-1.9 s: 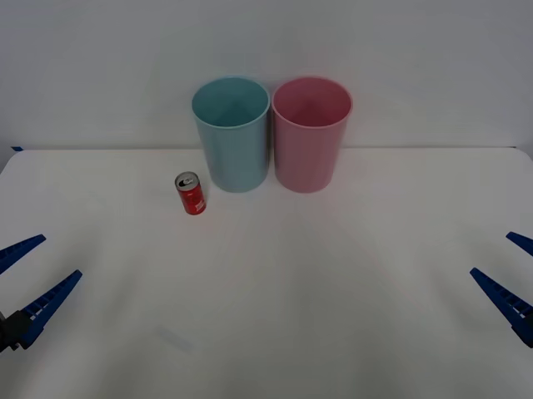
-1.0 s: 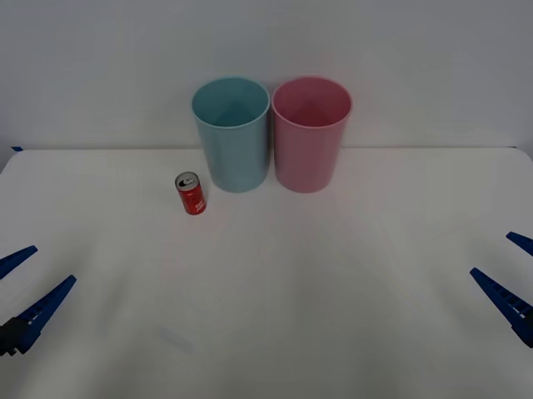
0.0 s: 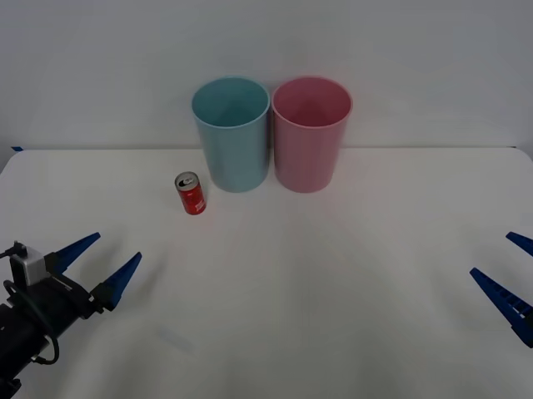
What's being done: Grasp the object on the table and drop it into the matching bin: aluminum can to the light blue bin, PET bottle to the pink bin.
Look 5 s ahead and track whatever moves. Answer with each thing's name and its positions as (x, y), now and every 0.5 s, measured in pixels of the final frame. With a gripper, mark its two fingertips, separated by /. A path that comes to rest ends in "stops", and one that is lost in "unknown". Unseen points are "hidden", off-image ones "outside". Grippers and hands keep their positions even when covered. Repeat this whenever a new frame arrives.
red aluminum can: (191, 193) (191, 193) (191, 193) (191, 193) (191, 193) (191, 193) (189, 191) (180, 189) (169, 187) (156, 184) (130, 156)
robot's left gripper: (136, 255)/(98, 237) (159, 237)/(121, 224) (183, 221)/(145, 210) (200, 207)/(162, 198) (209, 195)/(172, 186) (213, 190)/(177, 182) (202, 187)/(188, 184) (201, 185)/(198, 184) (193, 182)/(191, 181) (167, 178)/(165, 177) (138, 157)/(135, 156)

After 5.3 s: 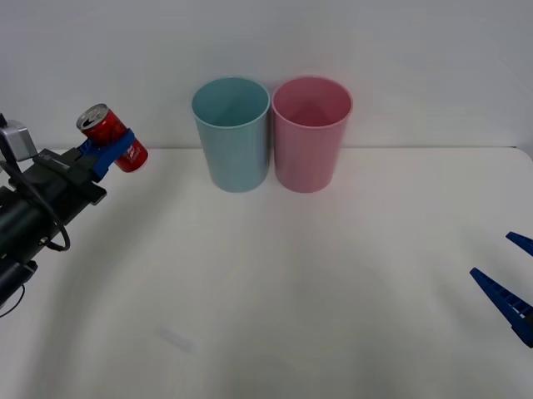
red aluminum can: (112, 138) (140, 98) (172, 62) (209, 45) (217, 42) hidden hidden hidden hidden hidden hidden
robot's left gripper: (125, 128)/(122, 128) (137, 84)/(135, 83) (182, 52)/(179, 52) (221, 38)/(219, 37) (230, 35)/(228, 34) (243, 35)/(210, 28) (227, 42)/(188, 35) (178, 64)/(141, 55) (118, 103)/(81, 89) (64, 161)/(24, 137) (33, 216)/outside

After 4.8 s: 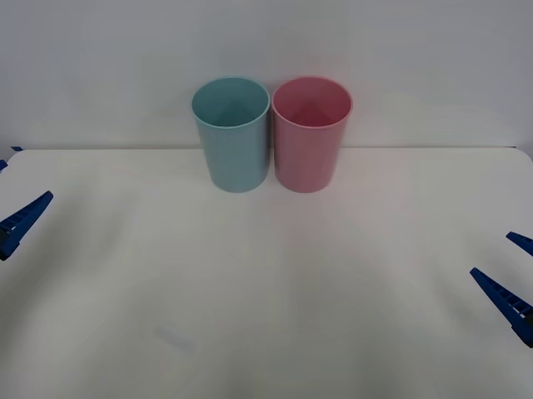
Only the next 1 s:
robot's left gripper: (45, 195)/(3, 166) (23, 237)/outside (26, 249)/outside

